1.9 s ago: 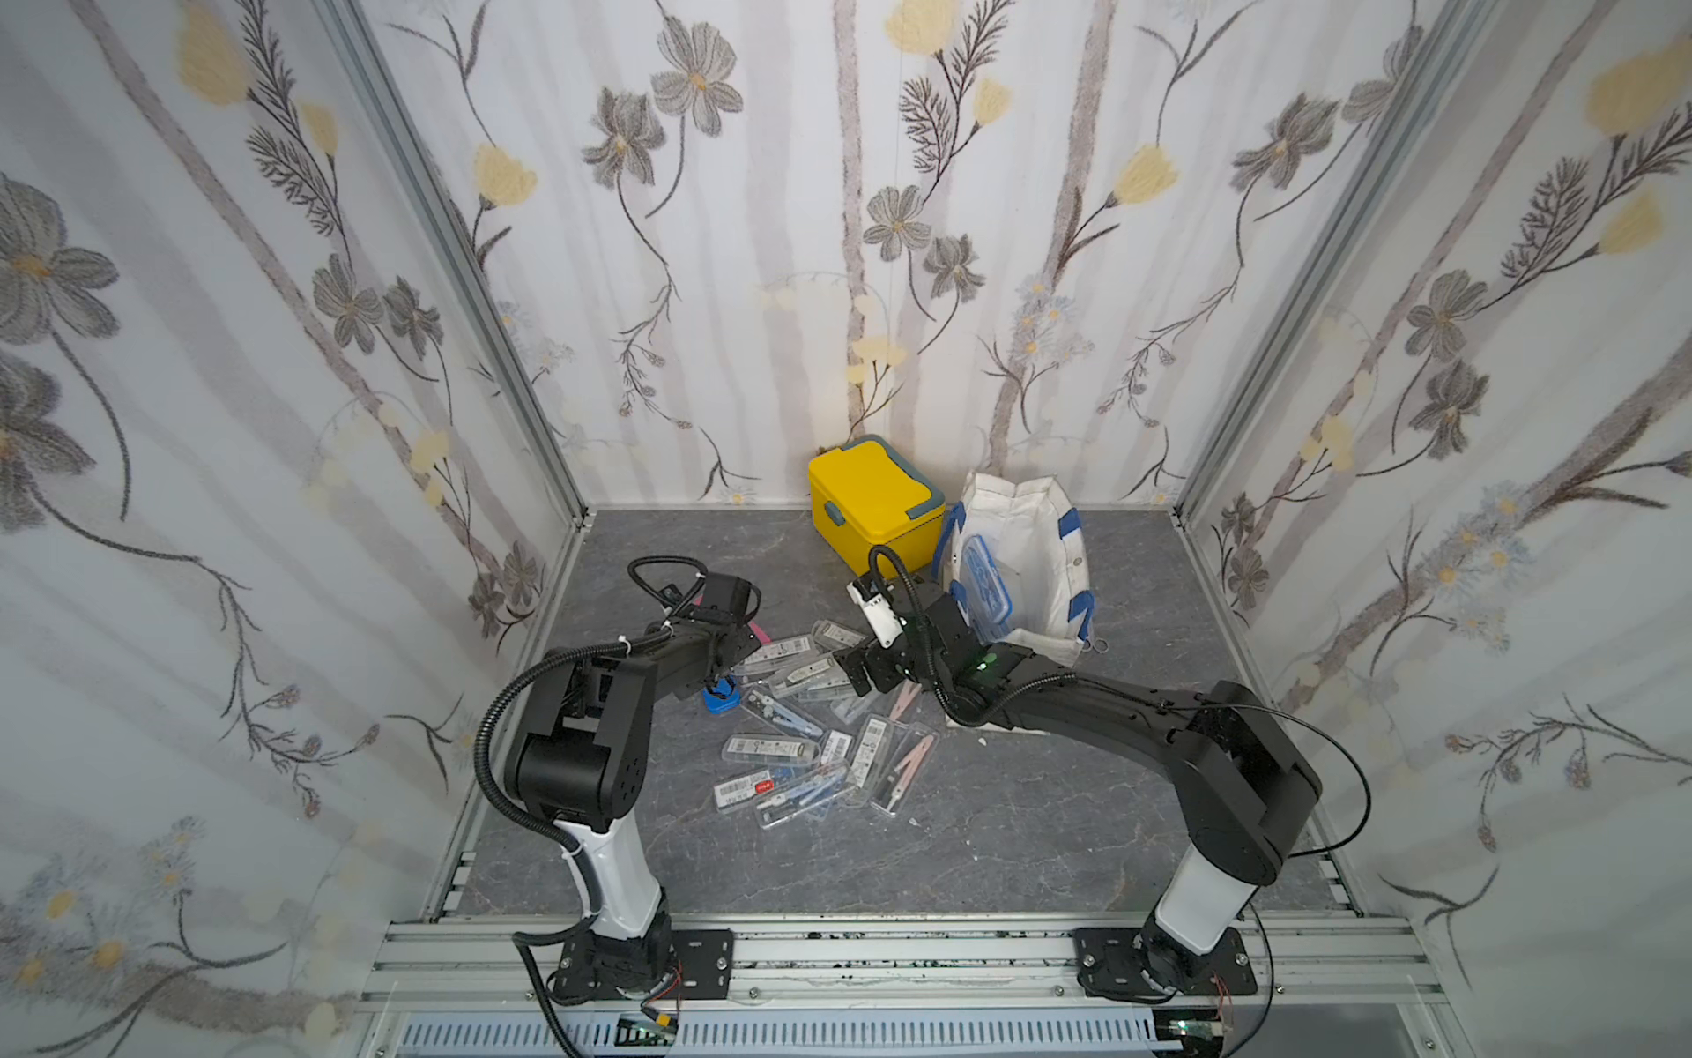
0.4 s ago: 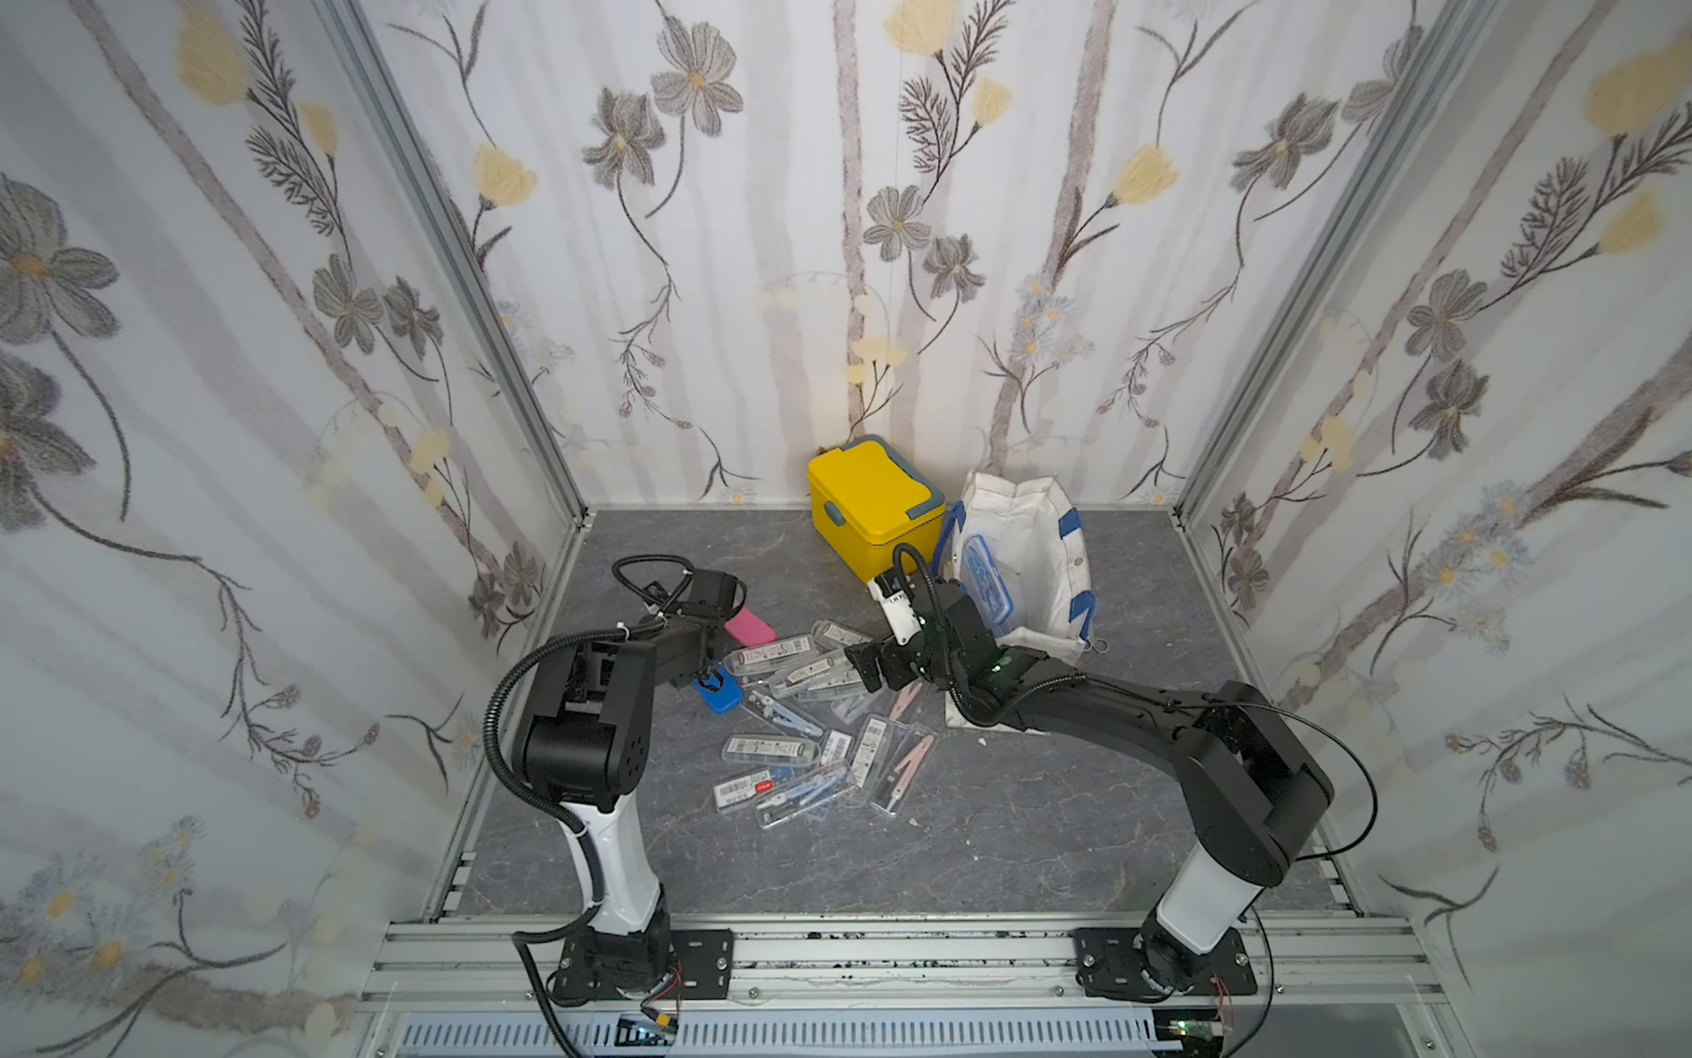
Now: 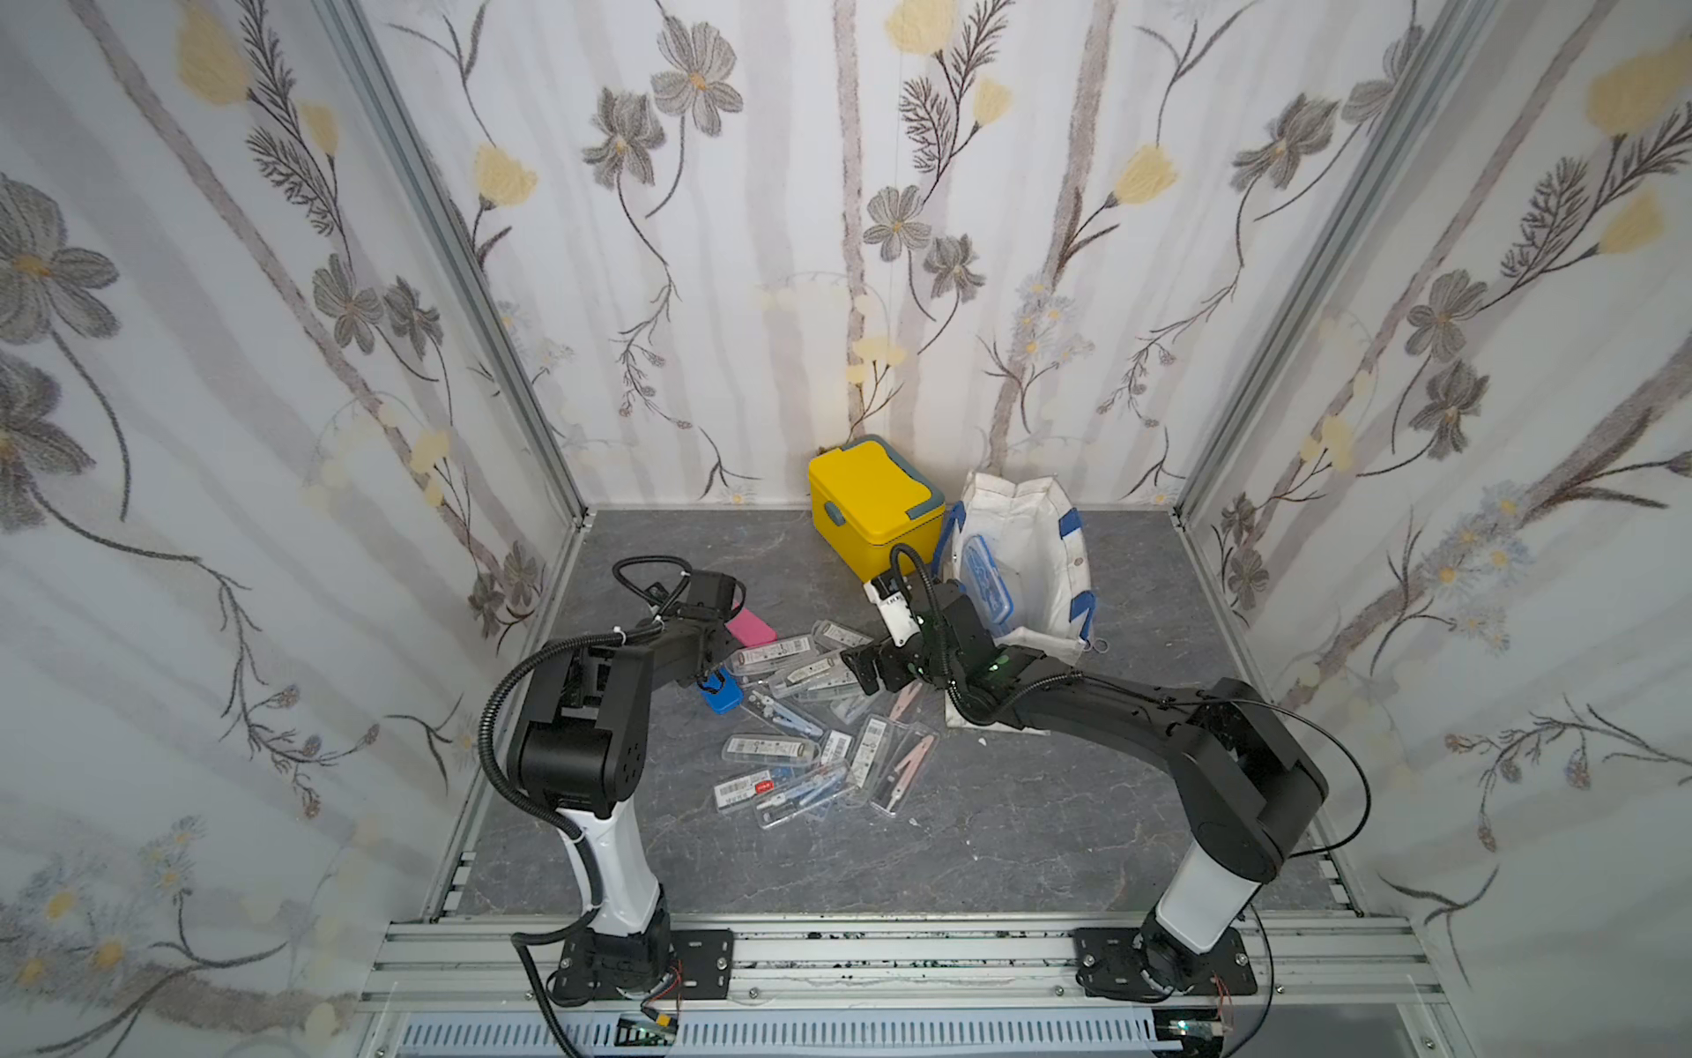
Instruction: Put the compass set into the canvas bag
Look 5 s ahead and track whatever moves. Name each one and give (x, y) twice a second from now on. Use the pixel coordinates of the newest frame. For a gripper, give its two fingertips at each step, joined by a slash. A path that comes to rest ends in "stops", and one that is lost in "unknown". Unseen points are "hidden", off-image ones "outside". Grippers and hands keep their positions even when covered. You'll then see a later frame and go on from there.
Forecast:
blue compass case: (711, 680) (716, 677) (722, 674) (720, 674) (719, 677) (719, 677) (721, 675) (725, 666) (729, 655) (756, 608) (765, 593)
robot's left gripper: (685, 665)/(712, 645) (691, 663)/(716, 644) (690, 651)/(714, 634) (687, 642)/(723, 619) (696, 665)/(732, 640) (697, 659)/(732, 640) (700, 660)/(727, 646) (695, 670)/(722, 657) (697, 634)/(724, 620) (739, 579)/(763, 564) (748, 566)/(770, 551)
robot's right gripper: (843, 655)/(894, 624) (839, 660)/(888, 629) (818, 662)/(860, 629) (805, 663)/(842, 626) (812, 641)/(851, 598) (826, 628)/(867, 581) (832, 632)/(873, 582) (821, 628)/(862, 579) (799, 644)/(837, 593) (775, 629)/(814, 588) (760, 610)/(790, 590)

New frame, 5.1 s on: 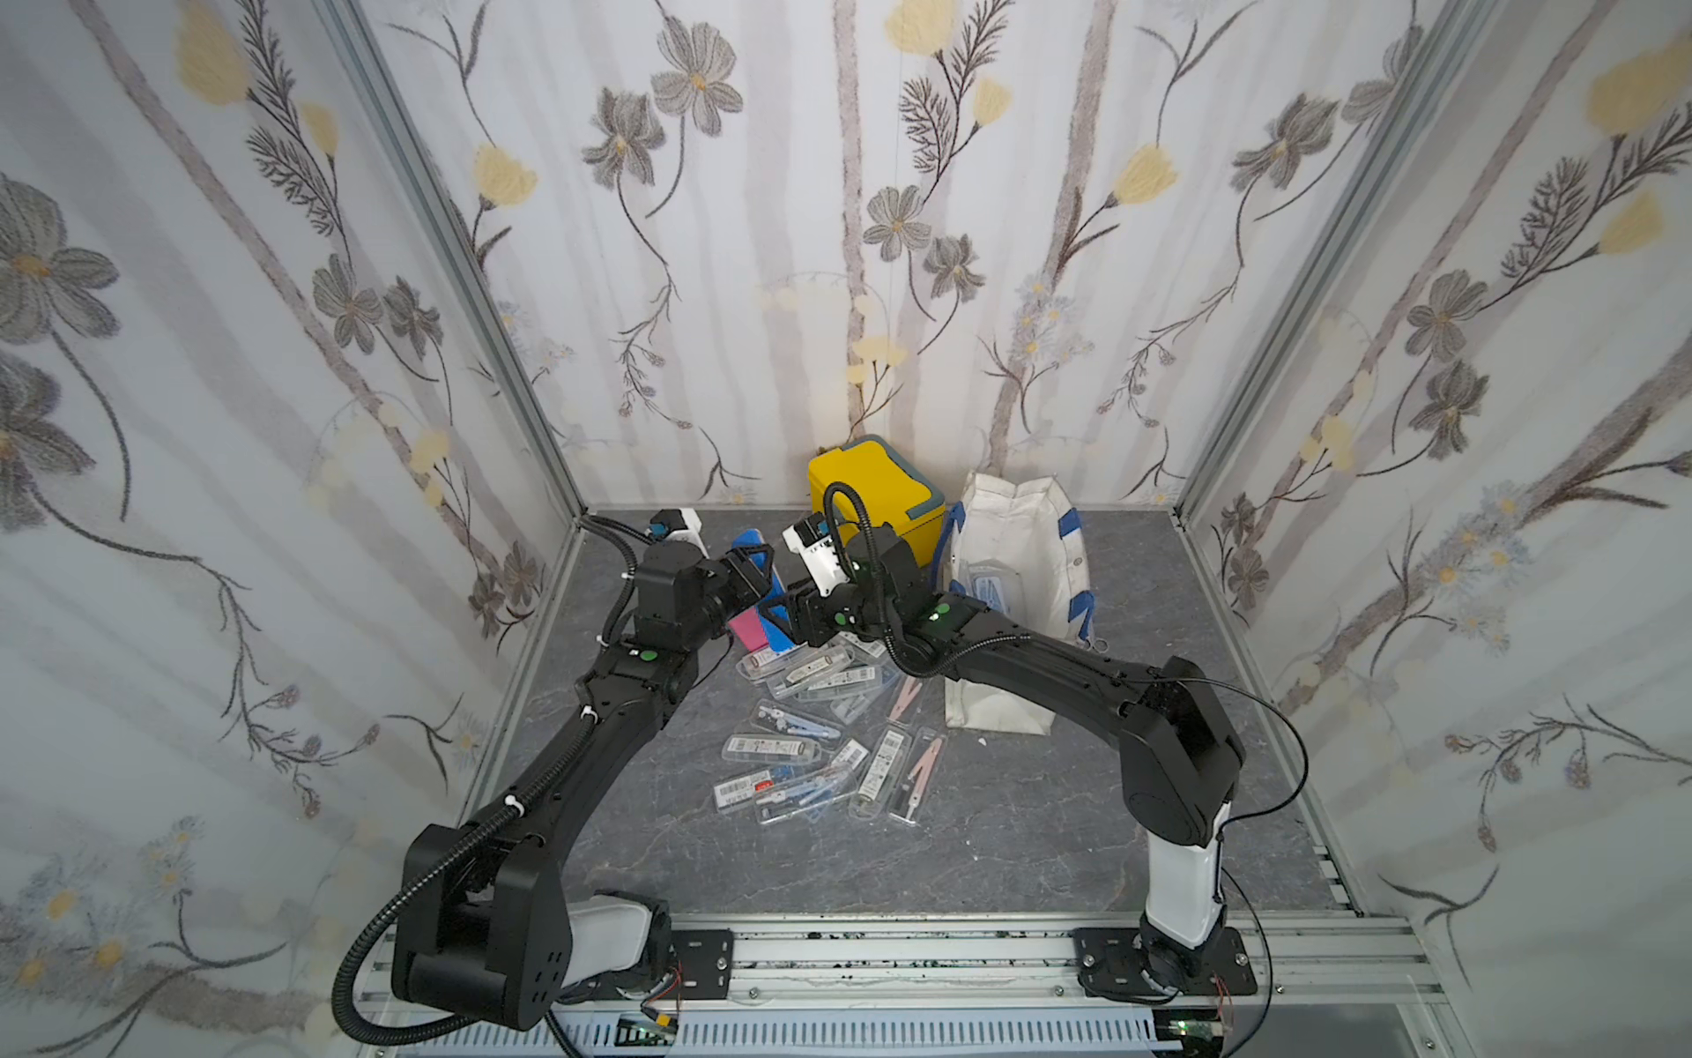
blue compass case: (767, 590) (767, 592) (780, 577) (870, 523) (954, 520) (972, 563) (987, 599) stops
robot's left gripper: (747, 565)/(769, 550) (745, 569)/(767, 554) (718, 576)/(761, 543) (715, 582)/(759, 554) (731, 590)/(773, 563) (736, 594)/(778, 568) (730, 614)/(775, 585) (734, 629)/(786, 601) (721, 626)/(780, 604) stops
robot's right gripper: (760, 609)/(787, 591) (762, 608)/(773, 602) (769, 601)/(779, 596) (861, 519)/(873, 515) (990, 533)/(1004, 532) (997, 572)/(1011, 572) (992, 574)/(1006, 574) (992, 545)/(1030, 544) (998, 523)/(1061, 516) (995, 545)/(1054, 530) (989, 545)/(1046, 527)

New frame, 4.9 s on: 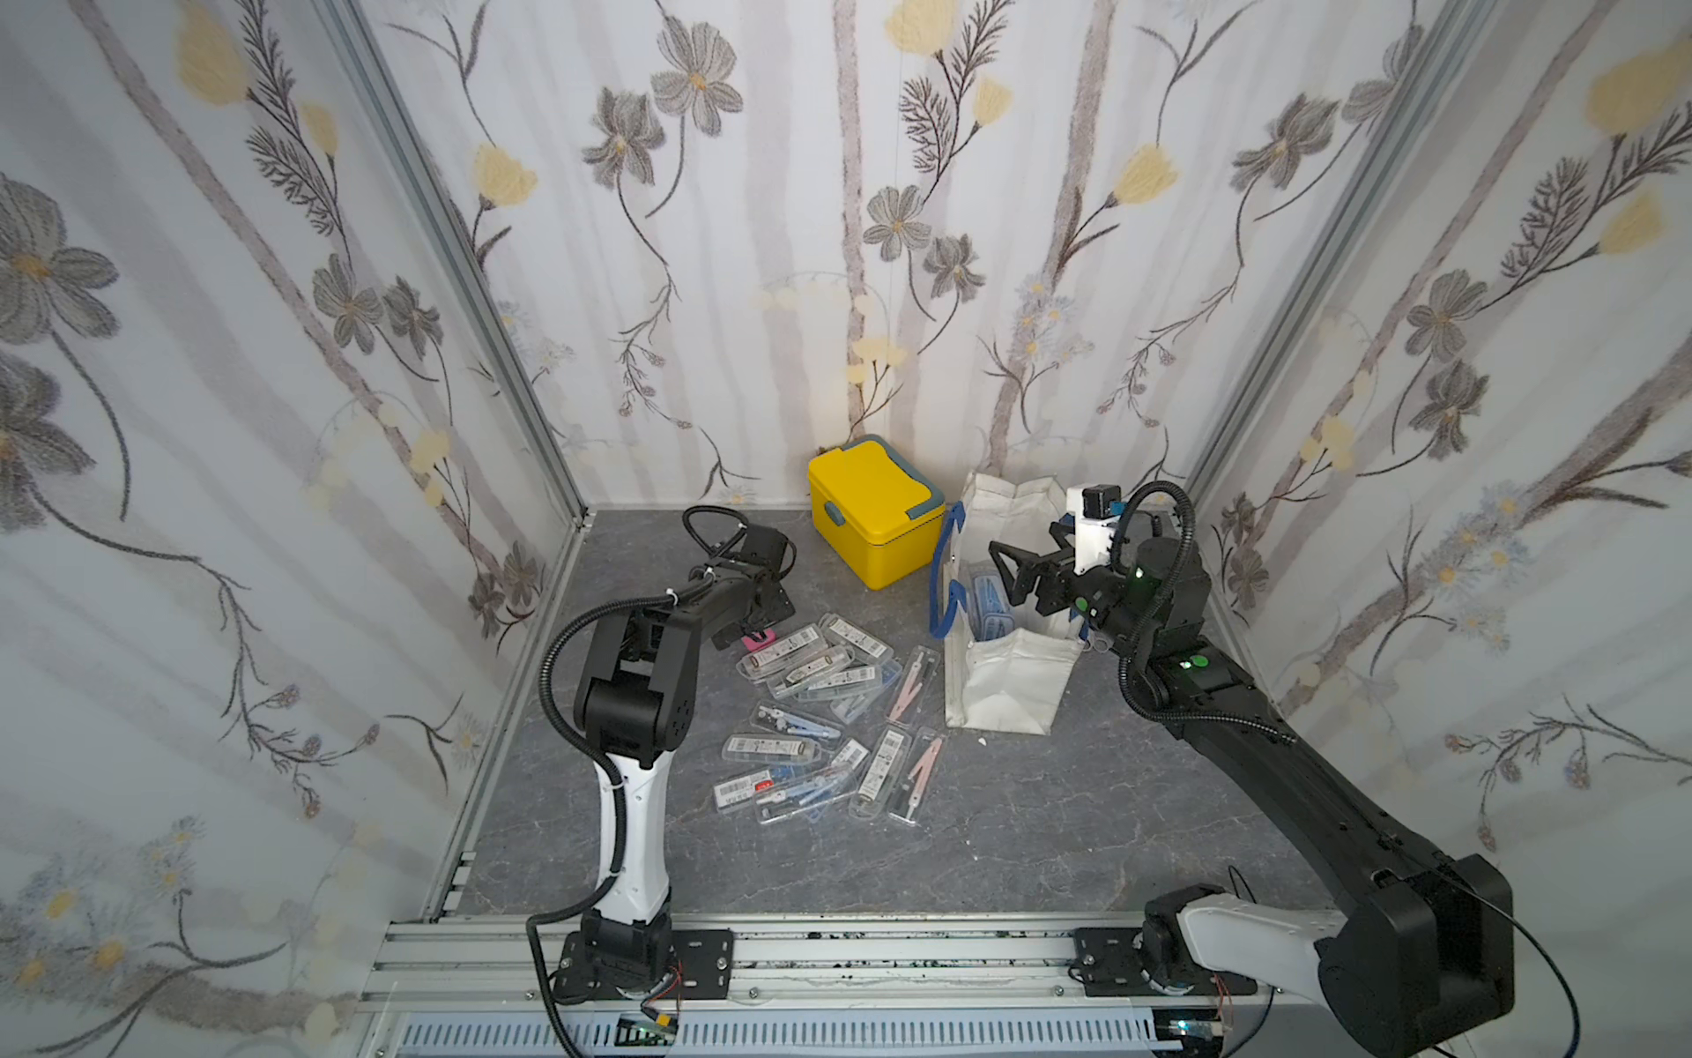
pink compass case: (745, 619) (746, 621) (747, 623) (752, 623) (769, 616) (806, 574) (822, 566) (822, 564) (821, 563) (820, 563) (885, 550)
robot's left gripper: (725, 634)/(772, 611) (728, 629)/(759, 614) (733, 630)/(758, 618) (732, 615)/(759, 604) (748, 596)/(777, 587) (794, 589)/(822, 586) (812, 579)/(838, 580) (810, 579)/(837, 581) (807, 582)/(836, 583) (790, 579)/(846, 582) (752, 583)/(811, 585)
robot's right gripper: (991, 546)/(1048, 528) (987, 546)/(1042, 528) (979, 550)/(1032, 528) (934, 564)/(983, 531) (904, 540)/(953, 517) (859, 510)/(899, 500) (819, 526)/(851, 518) (809, 544)/(825, 542) (809, 545)/(819, 544) (810, 544)/(819, 543) (850, 496)/(858, 495)

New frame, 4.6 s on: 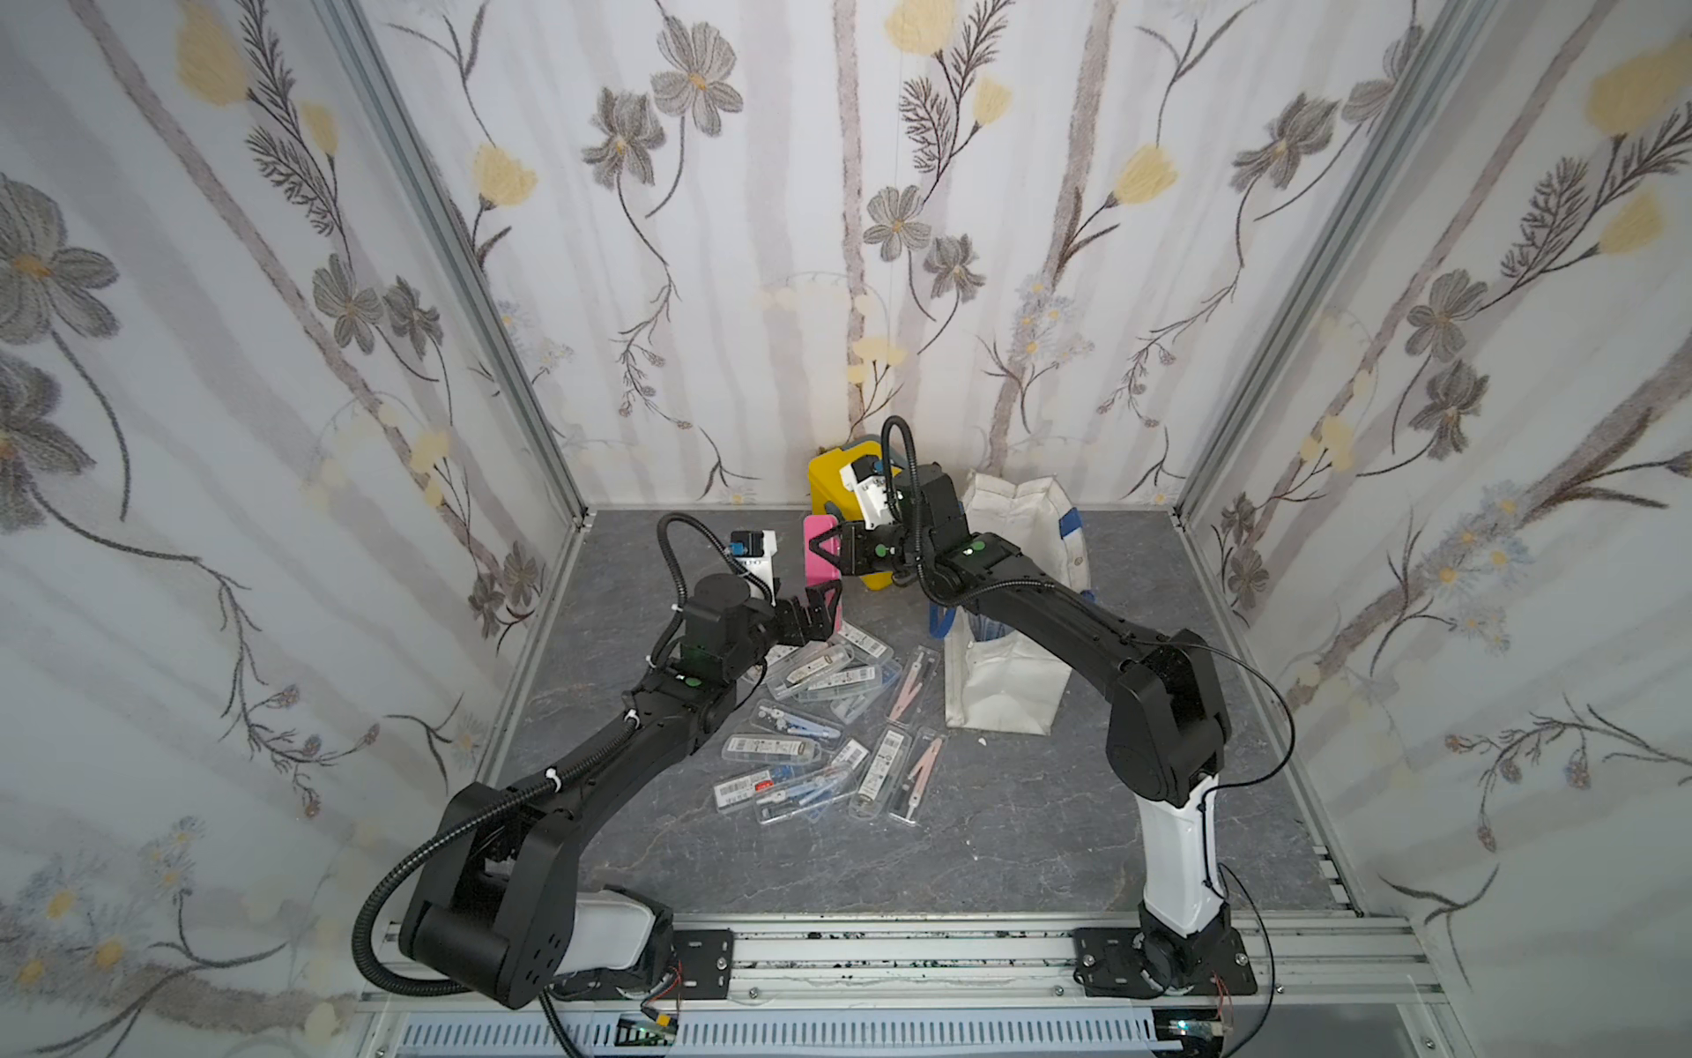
pink compass case: (822, 561) (908, 546) (994, 531) (1011, 558) (994, 603) (992, 609) stops
robot's left gripper: (780, 581)/(836, 584) (750, 588)/(808, 588) (754, 594)/(811, 590) (755, 594)/(812, 589) (768, 612)/(823, 607) (760, 624)/(817, 616) (735, 622)/(797, 615) (736, 616)/(800, 626) (746, 607)/(802, 633) (753, 615)/(799, 644) (754, 628)/(797, 660)
robot's right gripper: (814, 542)/(822, 541) (880, 472)/(888, 470) (1012, 465)/(1023, 465) (997, 539)/(1008, 540) (985, 565)/(996, 565) (983, 568)/(1009, 568) (980, 535)/(1025, 534) (993, 521)/(1053, 516) (995, 537)/(1047, 525) (935, 573)/(971, 541) (912, 585)/(945, 551)

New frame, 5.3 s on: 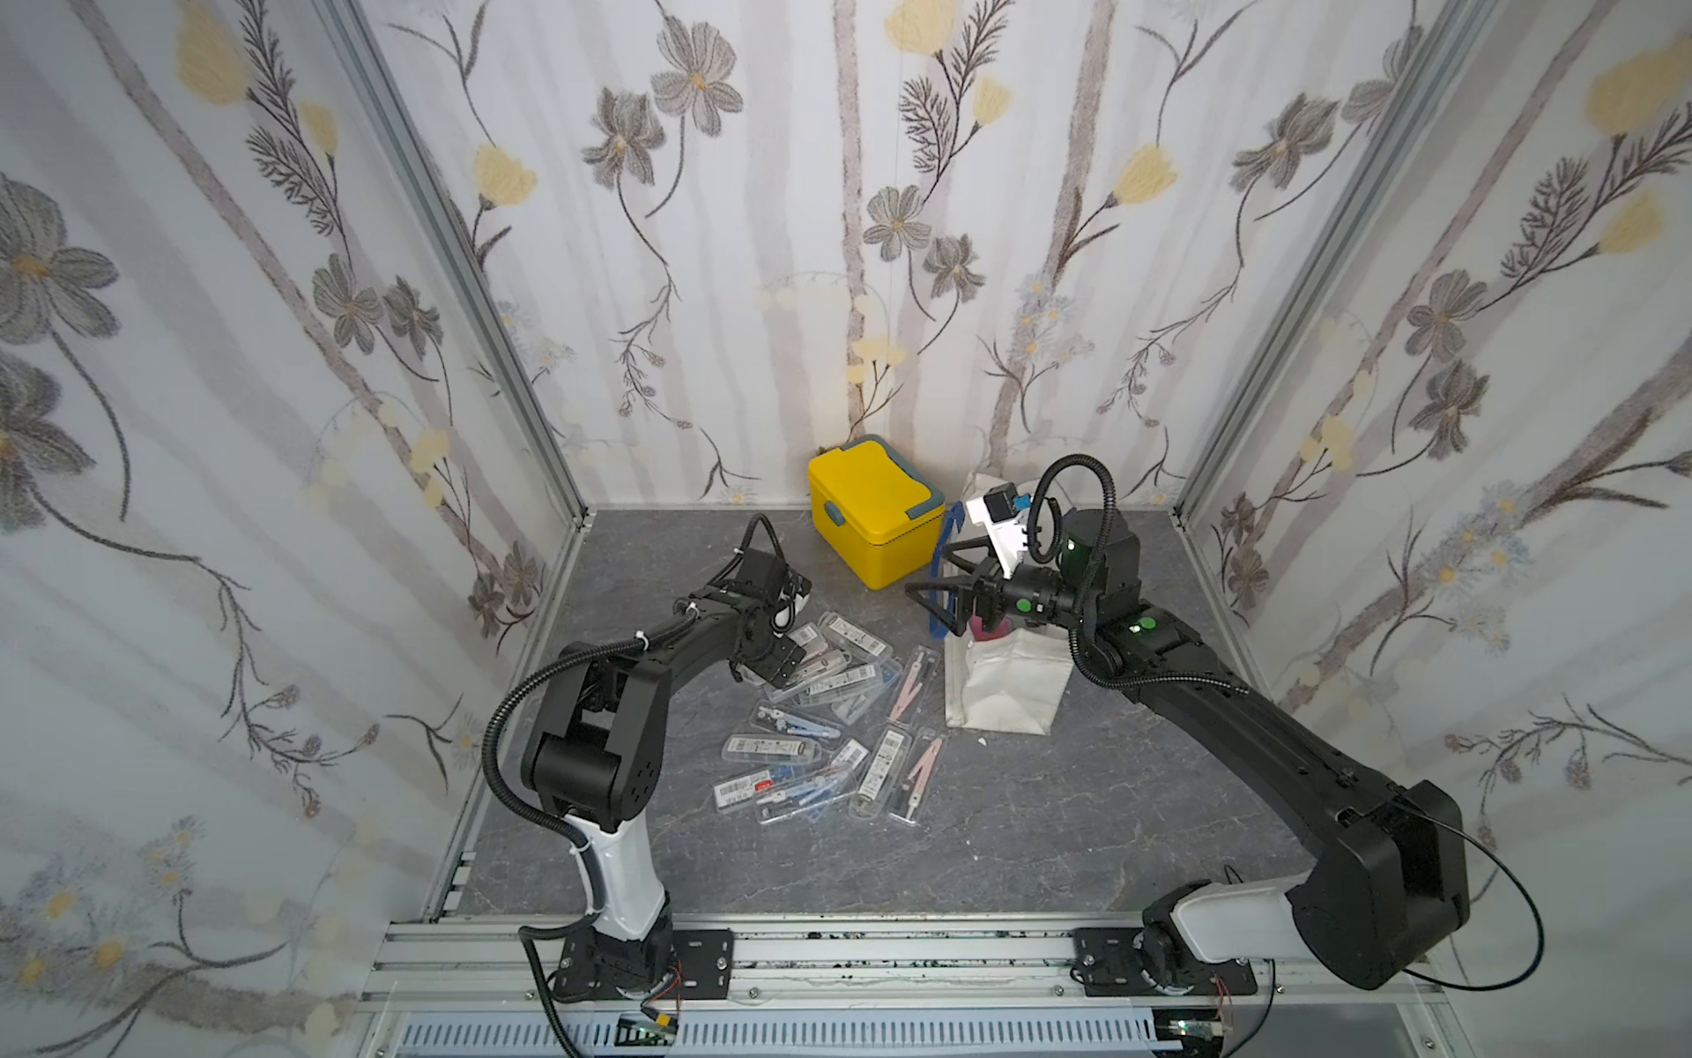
clear compass case: (785, 645) (788, 637) (788, 635) (788, 635) (788, 635) (787, 630) (788, 618) (801, 602) (814, 586) (855, 552) (902, 523)
robot's left gripper: (749, 641)/(790, 670) (760, 651)/(791, 672) (764, 653)/(788, 669) (763, 652)/(789, 670) (759, 656)/(790, 675) (766, 658)/(786, 670) (772, 652)/(785, 660) (774, 653)/(780, 657) (789, 614)/(796, 618) (848, 581)/(855, 585) (897, 569)/(903, 574)
robot's right gripper: (907, 588)/(940, 553) (901, 593)/(934, 557) (899, 594)/(931, 557) (898, 594)/(930, 557) (896, 596)/(928, 558) (895, 597)/(926, 559) (891, 597)/(923, 557) (889, 598)/(920, 558) (880, 592)/(912, 554) (870, 552)/(909, 532) (866, 531)/(898, 525)

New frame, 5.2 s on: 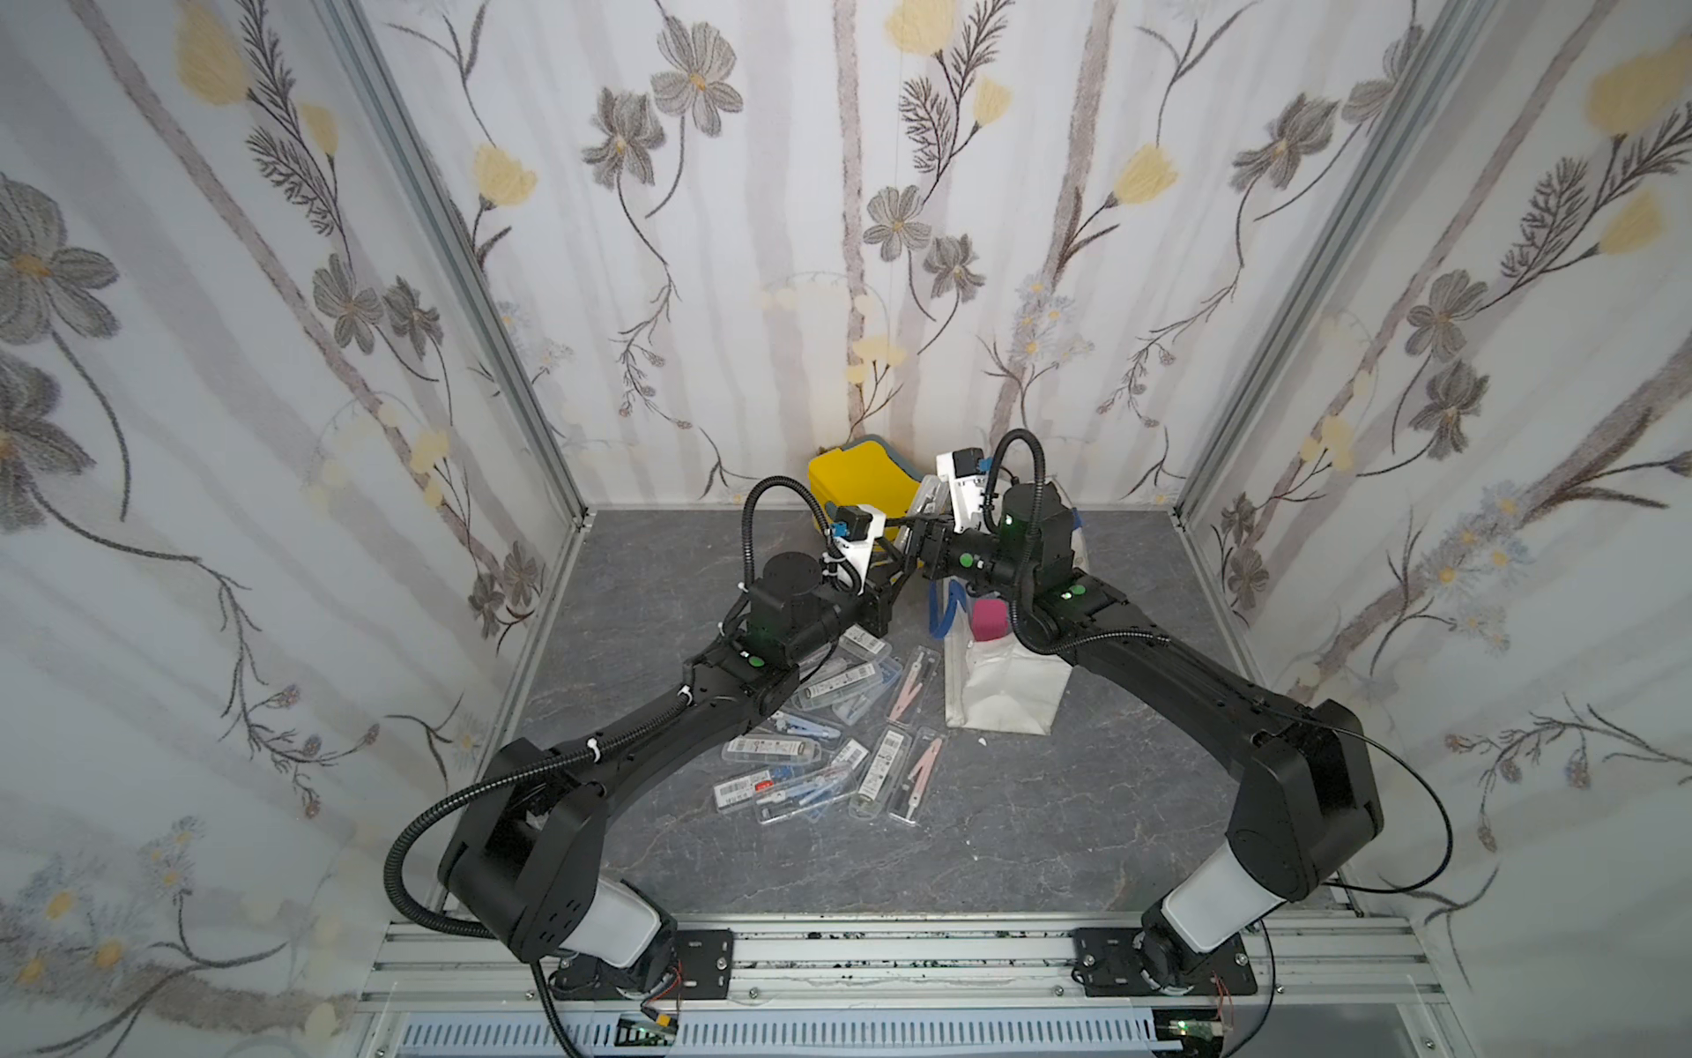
clear compass case: (917, 516) (928, 509) (952, 503) (1005, 504) (996, 546) (994, 568) (992, 589) stops
robot's left gripper: (906, 556)/(914, 560) (918, 547)/(926, 551) (892, 531)/(951, 563) (816, 543)/(883, 568) (785, 572)/(852, 588) (778, 589)/(845, 601) (778, 588)/(845, 601) (770, 587)/(838, 594) (736, 606)/(802, 595) (731, 646)/(796, 637) (737, 652)/(798, 653)
robot's right gripper: (871, 526)/(900, 523) (893, 517)/(911, 518) (910, 508)/(929, 508) (977, 501)/(1001, 503) (977, 564)/(1004, 564) (974, 589)/(1001, 587) (968, 598)/(1000, 596) (959, 567)/(1003, 566) (971, 523)/(1026, 519) (957, 536)/(1002, 526) (930, 576)/(974, 551)

